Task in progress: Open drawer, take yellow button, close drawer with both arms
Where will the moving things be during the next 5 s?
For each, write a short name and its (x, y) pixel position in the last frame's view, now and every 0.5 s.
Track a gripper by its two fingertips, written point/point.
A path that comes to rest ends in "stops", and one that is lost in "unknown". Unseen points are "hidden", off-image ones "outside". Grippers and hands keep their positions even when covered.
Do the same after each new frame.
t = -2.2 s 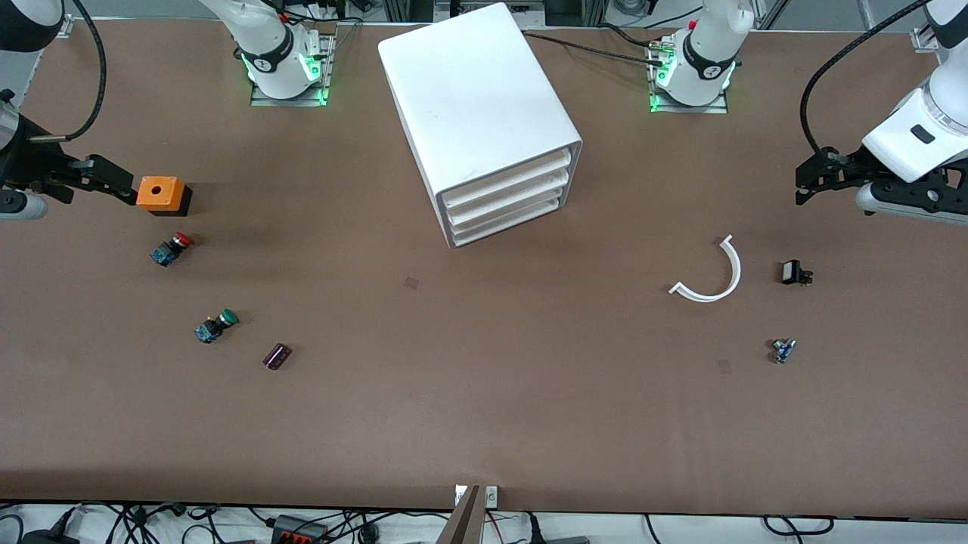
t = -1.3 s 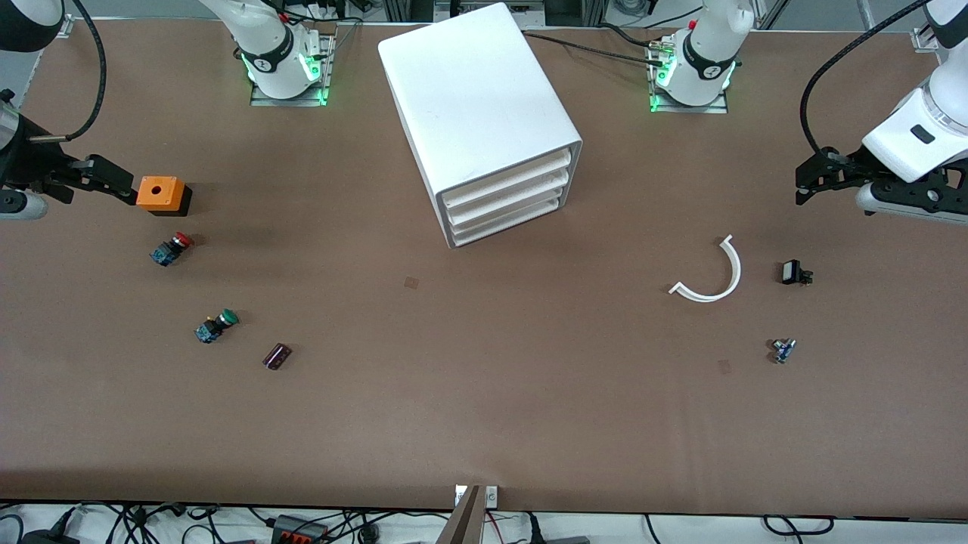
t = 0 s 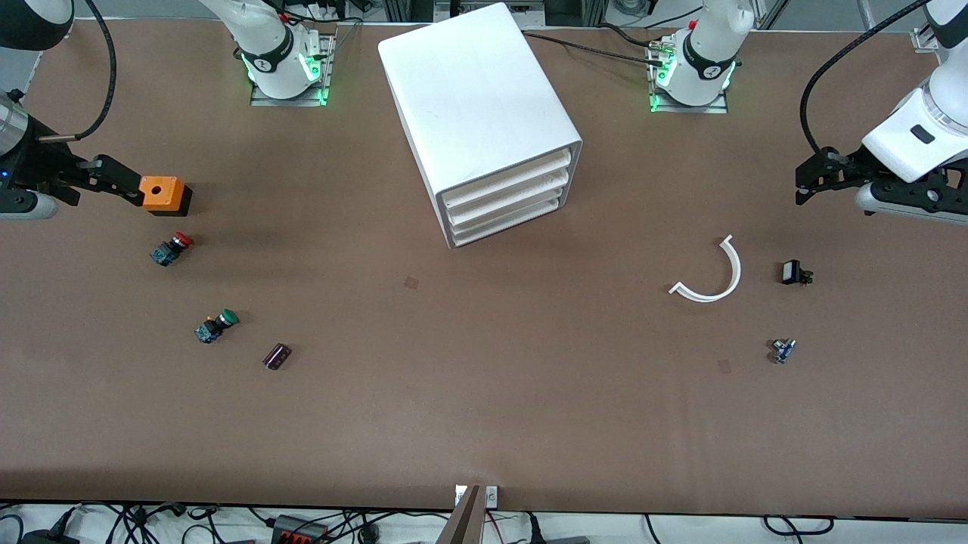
white top drawer: (481, 109) (481, 109) (481, 109) (481, 109) (481, 109) (481, 109) (481, 109) (481, 109) (487, 121) (500, 148) (520, 189)
robot's left gripper: (799, 201)/(862, 210) (799, 201)/(862, 210) (794, 202)/(855, 212) (721, 184)/(770, 200) (604, 172)/(636, 194) (559, 178)/(579, 202) (542, 174)/(553, 194) (524, 161)/(531, 173) (528, 164)/(529, 167) (558, 206)/(559, 209) (572, 241)/(574, 247)
robot's right gripper: (79, 200)/(139, 201) (79, 201)/(139, 202) (79, 201)/(139, 202) (80, 202)/(139, 202) (90, 203)/(150, 202) (94, 204)/(153, 203) (142, 217)/(197, 213) (182, 220)/(234, 213) (240, 212)/(290, 219) (283, 208)/(324, 235) (291, 210)/(331, 238)

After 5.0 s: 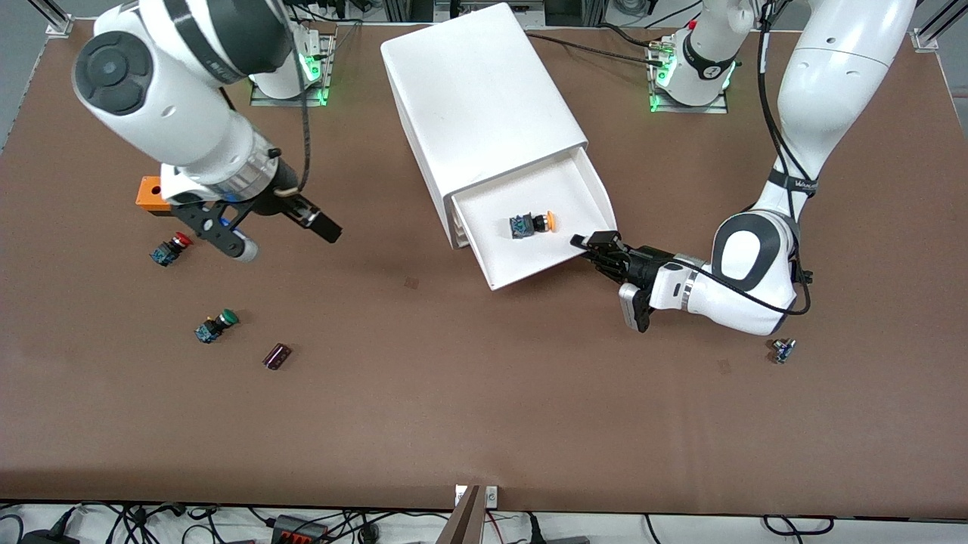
robot's left gripper: (572, 241)/(575, 249) (605, 242)/(623, 268) (657, 254)/(694, 277) (714, 274)/(764, 298) (722, 286)/(778, 295) (728, 302)/(784, 305) (726, 302)/(782, 305) (724, 302)/(780, 304) stops
robot's right gripper: (296, 208)/(336, 237) (369, 203)/(401, 241) (431, 202)/(446, 249) (476, 196)/(482, 242) (494, 200)/(500, 245) (508, 196)/(514, 240) (511, 196)/(518, 240) stops

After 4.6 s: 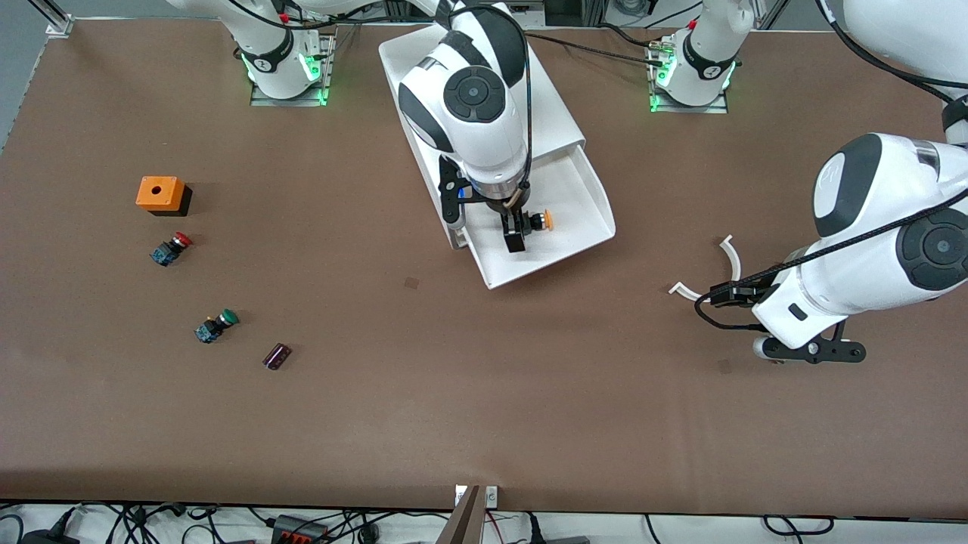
yellow push button: (531, 224) (531, 224) (533, 224) (535, 224) (537, 224) (498, 227) (424, 229) (359, 241) (312, 252) (310, 254) (316, 259)
robot's left gripper: (718, 301)/(773, 304) (718, 302)/(773, 304) (718, 301)/(773, 304) (718, 301)/(773, 304) (717, 301)/(772, 304) (714, 300)/(769, 303) (711, 300)/(766, 303) (711, 300)/(765, 303) (705, 299)/(760, 303) (669, 312)/(722, 310) (596, 314)/(644, 301)
robot's right gripper: (514, 201)/(519, 245) (517, 202)/(522, 245) (518, 204)/(522, 245) (521, 216)/(523, 236) (527, 218)/(529, 237) (486, 228)/(491, 248) (418, 232)/(432, 248) (312, 257)/(332, 265) (302, 264)/(321, 266) stops

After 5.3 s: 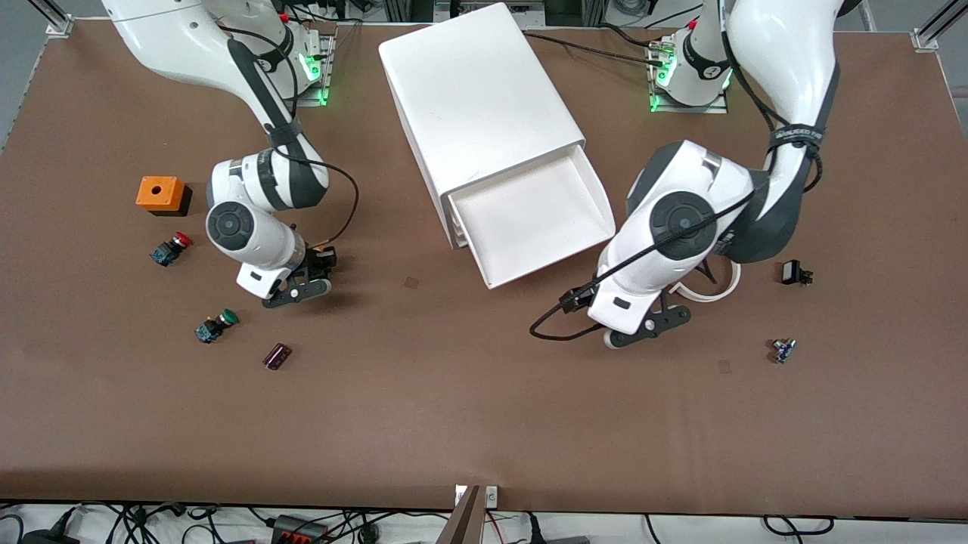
white top drawer: (522, 192) (521, 190) (519, 186) (506, 161) (496, 141) (489, 125) (482, 112) stops
robot's left gripper: (573, 305)/(618, 289) (550, 284)/(594, 270) (539, 267)/(581, 252) (527, 240)/(571, 228) (519, 225)/(562, 214) (513, 212)/(556, 201) (506, 199)/(548, 190) (505, 196)/(548, 187) (527, 220)/(571, 209) (630, 283)/(680, 274) (745, 279)/(803, 281)
robot's right gripper: (309, 273)/(325, 269) (314, 275)/(330, 269) (288, 283)/(328, 271) (245, 290)/(293, 278) (209, 272)/(262, 261) (159, 266)/(217, 259) (88, 251)/(147, 253) (40, 233)/(102, 236) (55, 226)/(115, 229) (67, 209)/(126, 211) (68, 202)/(127, 205)

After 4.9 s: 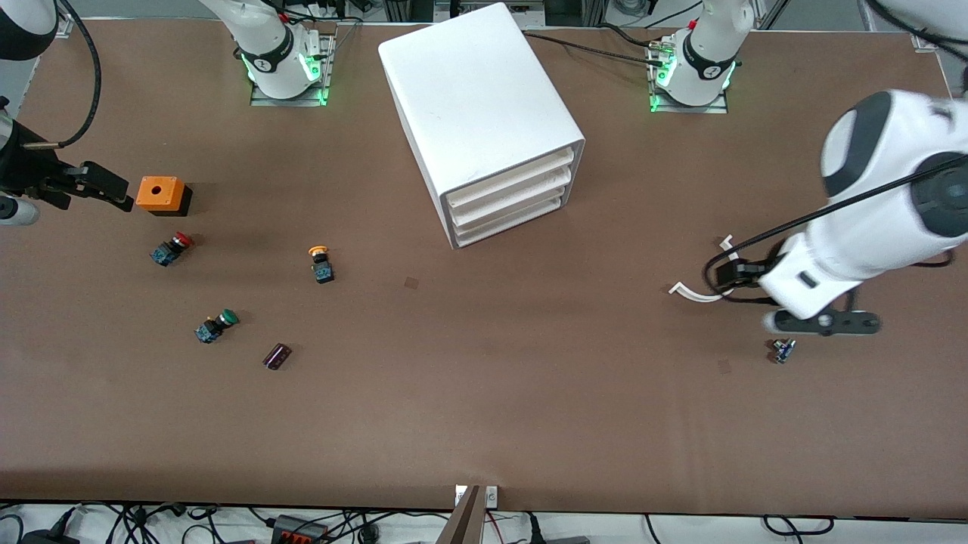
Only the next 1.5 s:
robot's left gripper: (725, 285)/(781, 286) (790, 225)/(853, 230) (785, 202)/(848, 208) (784, 203)/(847, 209)

